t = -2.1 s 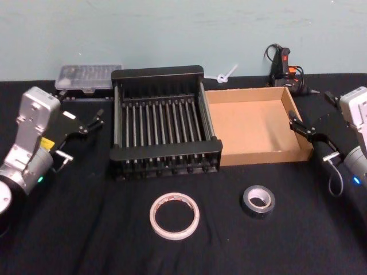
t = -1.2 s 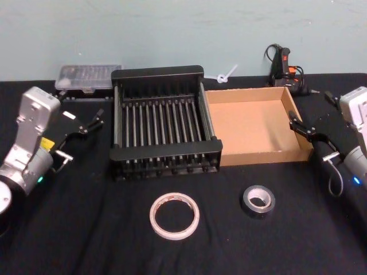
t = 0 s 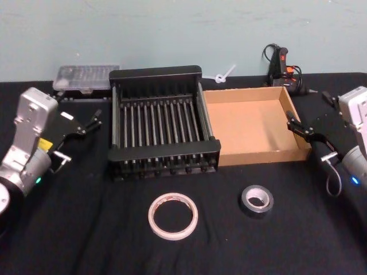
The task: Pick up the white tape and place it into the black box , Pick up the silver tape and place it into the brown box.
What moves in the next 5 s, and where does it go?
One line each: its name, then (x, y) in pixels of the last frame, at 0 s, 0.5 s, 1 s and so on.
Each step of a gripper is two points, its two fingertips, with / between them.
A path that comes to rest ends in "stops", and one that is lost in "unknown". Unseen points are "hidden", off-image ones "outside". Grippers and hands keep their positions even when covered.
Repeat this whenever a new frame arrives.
robot's right gripper: (291, 111)/(324, 95) (285, 119)/(317, 104) (276, 144)/(306, 126) (270, 170)/(298, 151) (263, 192)/(288, 172) (259, 198)/(283, 177) (256, 196)/(280, 175) (255, 196)/(279, 175) (258, 192)/(275, 178) (266, 187)/(271, 183) (267, 185)/(270, 182)

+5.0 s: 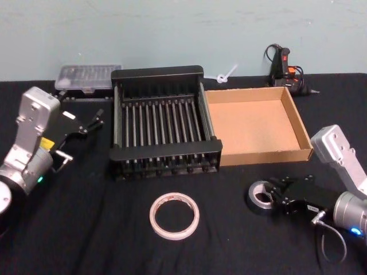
silver tape roll: (262, 197) (264, 178) (270, 146) (263, 127) (256, 112) (249, 114) (247, 119) (250, 125) stops
robot's right gripper: (267, 185)/(270, 182) (270, 164)/(274, 161) (275, 134)/(280, 131) (273, 113)/(277, 110) (264, 100)/(268, 98) (257, 104)/(261, 102) (256, 104)/(262, 102) (250, 107)/(267, 99) (246, 108)/(272, 97) (246, 108)/(273, 97) (254, 108)/(281, 95)

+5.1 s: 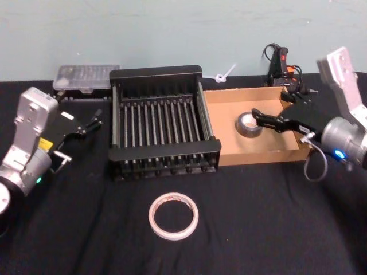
robot's right gripper: (255, 111)/(283, 96) (261, 141)/(287, 123) (249, 177)/(272, 154) (224, 188)/(243, 162) (201, 195)/(217, 167) (185, 200)/(200, 171) (174, 204)/(188, 175) (171, 208)/(185, 179) (171, 210)/(185, 181) stops

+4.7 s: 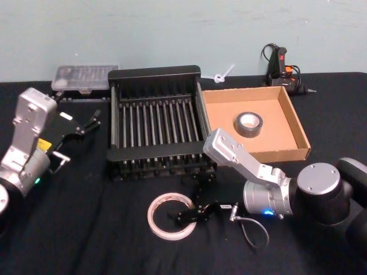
white tape roll: (174, 217) (174, 217) (174, 217) (174, 217) (174, 217) (174, 217) (176, 217) (179, 214) (181, 204) (184, 192) (187, 156)
robot's right gripper: (172, 211)/(186, 182) (172, 212)/(186, 182) (172, 206)/(186, 177) (172, 209)/(186, 179) (172, 211)/(187, 181) (173, 207)/(185, 183) (177, 200)/(182, 190) (180, 197)/(182, 193) (181, 191)/(182, 187) (186, 169)/(188, 166) (192, 135)/(194, 132)

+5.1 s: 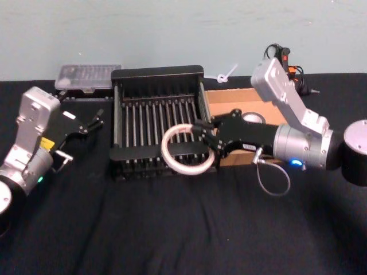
white tape roll: (188, 149) (186, 117) (177, 104) (172, 105) (172, 110) (175, 125) (176, 128) stops
robot's right gripper: (193, 126)/(195, 123) (195, 98)/(197, 95) (189, 88)/(191, 85) (184, 89)/(186, 87) (183, 91)/(186, 88) (180, 92)/(187, 86) (174, 97)/(192, 82) (172, 99)/(195, 80) (172, 98)/(195, 79) (188, 88)/(213, 69) (232, 82)/(261, 66)

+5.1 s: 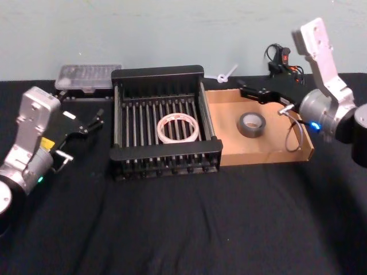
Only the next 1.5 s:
robot's right gripper: (240, 81)/(269, 66) (261, 84)/(293, 70) (269, 91)/(301, 74) (270, 94)/(302, 77)

